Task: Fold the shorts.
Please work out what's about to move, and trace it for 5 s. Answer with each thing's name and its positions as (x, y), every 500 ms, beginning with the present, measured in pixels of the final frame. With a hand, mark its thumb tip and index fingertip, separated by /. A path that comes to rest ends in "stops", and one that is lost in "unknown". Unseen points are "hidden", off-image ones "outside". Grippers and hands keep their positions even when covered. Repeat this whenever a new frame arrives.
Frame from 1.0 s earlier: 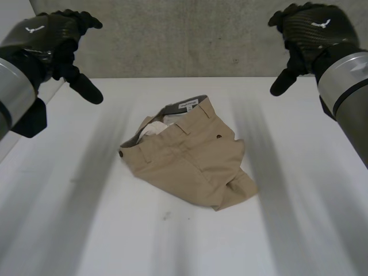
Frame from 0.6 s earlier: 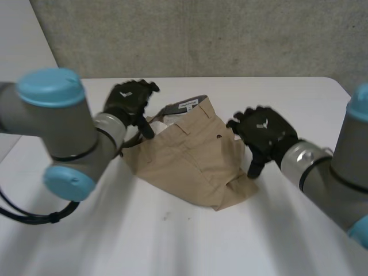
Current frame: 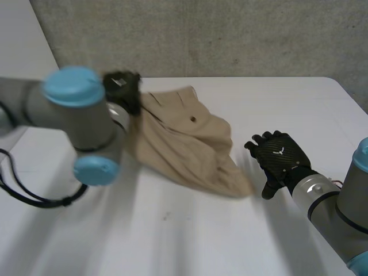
khaki shorts: (181, 144) (102, 105) (170, 166) (169, 166) (173, 162) (181, 152) (189, 144) (188, 142) (188, 140) (185, 129) (185, 119)
left robot hand: (136, 113)/(140, 95) (117, 22)/(121, 12) (231, 150)/(258, 91) (156, 155)/(167, 96) (111, 159)/(112, 99) (111, 160)/(112, 99) (113, 163)/(114, 104) (123, 173)/(126, 132) (133, 183)/(137, 159) (123, 154)/(129, 134) (103, 90)/(106, 74)
right robot hand: (266, 196)/(246, 146) (265, 203)/(247, 154) (287, 181)/(279, 129) (220, 224)/(195, 174) (194, 223)/(164, 175) (232, 156)/(213, 110) (261, 107)/(251, 65) (257, 131)/(245, 99) (253, 155)/(239, 132) (255, 139)/(242, 122) (273, 94)/(266, 80)

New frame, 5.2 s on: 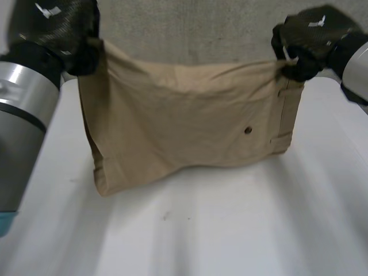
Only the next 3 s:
khaki shorts: (186, 117) (202, 114) (169, 127) (157, 118) (163, 109) (177, 92) (196, 63)
left robot hand: (93, 59)/(95, 44) (129, 67)/(132, 53) (123, 104)/(128, 90) (135, 75)/(140, 63) (140, 41)/(143, 30) outside outside
right robot hand: (284, 71)/(281, 58) (280, 72)/(275, 59) (264, 124)/(254, 102) (231, 162)/(228, 121) (228, 150)/(231, 119) outside outside

